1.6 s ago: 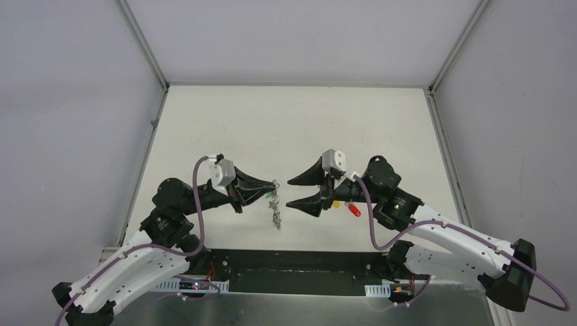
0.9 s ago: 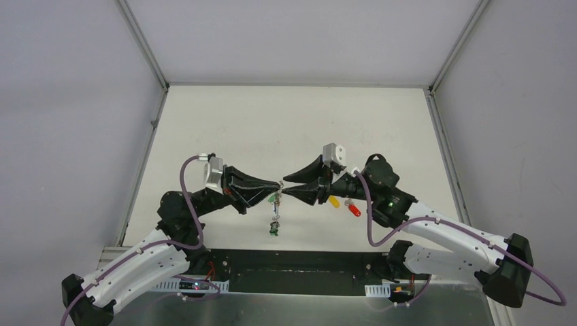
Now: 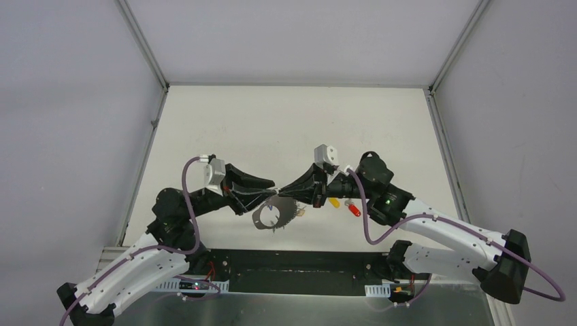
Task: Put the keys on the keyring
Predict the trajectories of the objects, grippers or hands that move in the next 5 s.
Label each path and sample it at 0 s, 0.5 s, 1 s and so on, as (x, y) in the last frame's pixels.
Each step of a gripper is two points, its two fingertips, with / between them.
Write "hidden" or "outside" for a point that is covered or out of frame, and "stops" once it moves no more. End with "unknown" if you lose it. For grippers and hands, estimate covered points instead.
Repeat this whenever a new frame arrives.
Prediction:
metal keyring plate with tagged keys: (276, 212) (285, 219) (290, 224) (290, 226) (288, 228) (286, 223) (285, 207) (285, 204) (287, 210) (290, 218) (286, 214)
robot's left gripper: (274, 182)/(275, 190) (272, 184)/(273, 196) (283, 195)/(283, 203) (289, 203)/(288, 208) (289, 201)/(289, 206) (289, 202)/(289, 202) (285, 188)/(285, 188) stops
robot's right gripper: (279, 191)/(279, 190) (285, 197)/(285, 197) (289, 208)/(289, 208) (288, 208)/(288, 208) (288, 207)/(288, 207) (288, 207)/(288, 206) (293, 206)/(295, 183) (291, 192)/(293, 182) (290, 191)/(291, 186) (288, 192)/(288, 187) (285, 191)/(285, 191)

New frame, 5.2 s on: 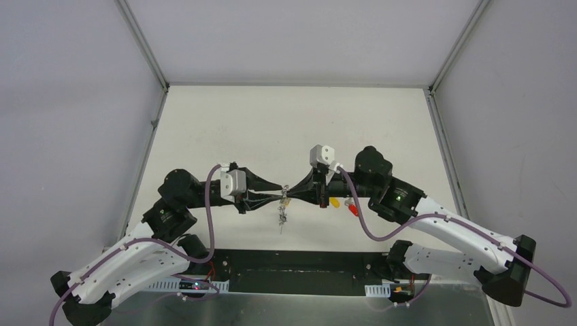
metal keyring plate with tagged keys: (283, 210) (289, 222) (286, 218) (282, 222) (286, 215) (286, 213) (285, 211) stops
robot's left gripper: (282, 186)/(283, 194) (284, 194)/(284, 201) (287, 194)/(288, 201) (290, 197)/(290, 198) (286, 191)/(286, 192) (284, 186)/(284, 187) stops
robot's right gripper: (286, 193)/(286, 193) (289, 198)/(289, 198) (290, 203)/(290, 203) (290, 203)/(290, 203) (292, 203)/(295, 187) (291, 195)/(294, 182) (292, 189)/(292, 183) (290, 195)/(291, 186) (284, 195)/(284, 188) stops

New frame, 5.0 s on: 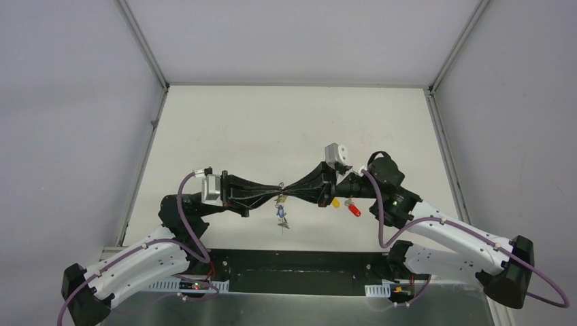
metal keyring plate with tagged keys: (282, 209) (287, 202) (292, 196) (305, 172) (328, 147) (347, 152) (354, 156) (352, 152) (351, 152) stops
robot's left gripper: (280, 188)/(281, 188) (268, 174)/(275, 207) (239, 170)/(257, 194) (225, 191)/(251, 191) (235, 199)/(262, 199) (275, 183)/(297, 184) (311, 188)/(329, 186) (322, 198)/(330, 191) (328, 203)/(333, 198) (326, 200)/(329, 194) (322, 197)/(325, 194)
robot's right gripper: (282, 190)/(282, 190) (285, 195)/(285, 195) (294, 182)/(294, 182) (309, 149)/(309, 149) (338, 129)/(338, 129) (359, 138)/(359, 138) (371, 140)/(371, 140) (366, 139)/(366, 139) (364, 139)/(364, 139) (361, 138)/(361, 138) (359, 138)/(359, 138)

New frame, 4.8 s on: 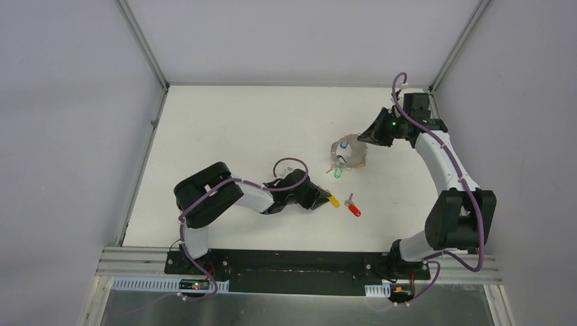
key with yellow tag: (330, 197) (329, 193) (330, 191) (331, 191) (331, 191) (330, 191) (329, 189) (329, 189) (329, 189) (333, 187) (337, 184)
robot's left gripper: (324, 198)/(326, 194) (322, 194)/(324, 191) (319, 189)/(322, 183) (322, 185)/(328, 180) (319, 188)/(334, 187) (327, 192)/(335, 192) (307, 204)/(312, 205) (301, 204)/(311, 204) (321, 193)/(330, 190) (330, 186)/(336, 183) (329, 186)/(330, 185)

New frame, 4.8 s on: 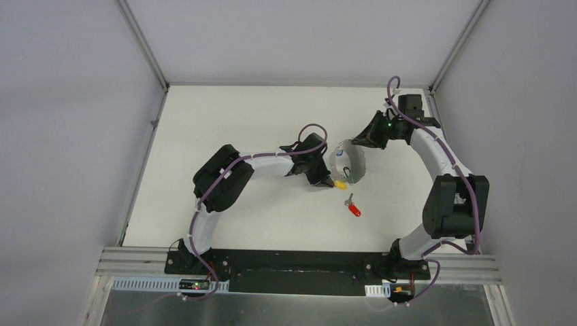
metal keyring plate with tagged keys: (347, 162) (347, 161) (349, 161) (354, 163) (354, 163) (354, 164) (356, 156) (365, 135) (361, 136) (355, 144) (353, 147)
key with yellow tag: (337, 184) (337, 183) (336, 182) (336, 181) (336, 180) (336, 180) (336, 178) (332, 175) (331, 177) (302, 194) (301, 195)
robot's left gripper: (332, 185)/(333, 184) (321, 187)/(322, 187) (329, 184)/(337, 185) (330, 177)/(339, 180) (329, 174)/(338, 178) (330, 178)/(331, 179) (316, 181)/(322, 183) (332, 161)/(347, 167) (327, 167)/(335, 172) (291, 186)/(302, 190) (292, 191)/(305, 192)
robot's right gripper: (353, 142)/(353, 142) (353, 141)/(353, 141) (355, 139)/(355, 139) (360, 141)/(360, 141) (360, 141)/(360, 141) (359, 141)/(359, 141) (360, 139)/(360, 139) (381, 123)/(381, 123) (373, 126)/(373, 126) (351, 145)/(351, 145) (350, 149)/(350, 149)

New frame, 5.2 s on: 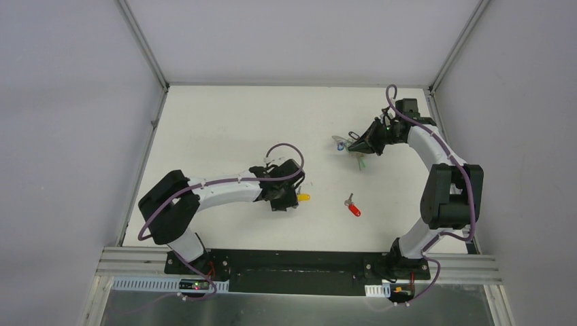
metal keyring plate with tagged keys: (352, 149) (351, 149) (351, 149) (350, 149) (349, 149) (342, 149) (316, 145) (320, 154) (305, 176) (295, 185) (306, 190)
key with yellow tag: (301, 195) (302, 195) (302, 195) (302, 195) (301, 194) (290, 187) (269, 164) (263, 162) (272, 166) (286, 172) (293, 174)
robot's left gripper: (287, 207)/(295, 205) (296, 202)/(302, 198) (300, 200)/(302, 198) (297, 199)/(300, 197) (296, 196)/(297, 196) (288, 186)/(289, 186) (266, 154)/(267, 155) (262, 154)/(262, 154) (273, 158)/(273, 158) (287, 163)/(287, 163) (296, 164)/(296, 165)
robot's right gripper: (349, 149)/(349, 149) (349, 149)/(349, 149) (349, 149)/(349, 149) (348, 149)/(348, 149) (346, 149)/(346, 149) (345, 144)/(345, 144) (327, 129)/(327, 129) (319, 133)/(319, 133) (310, 156)/(310, 156) (306, 164)/(306, 164) (300, 168)/(300, 168)

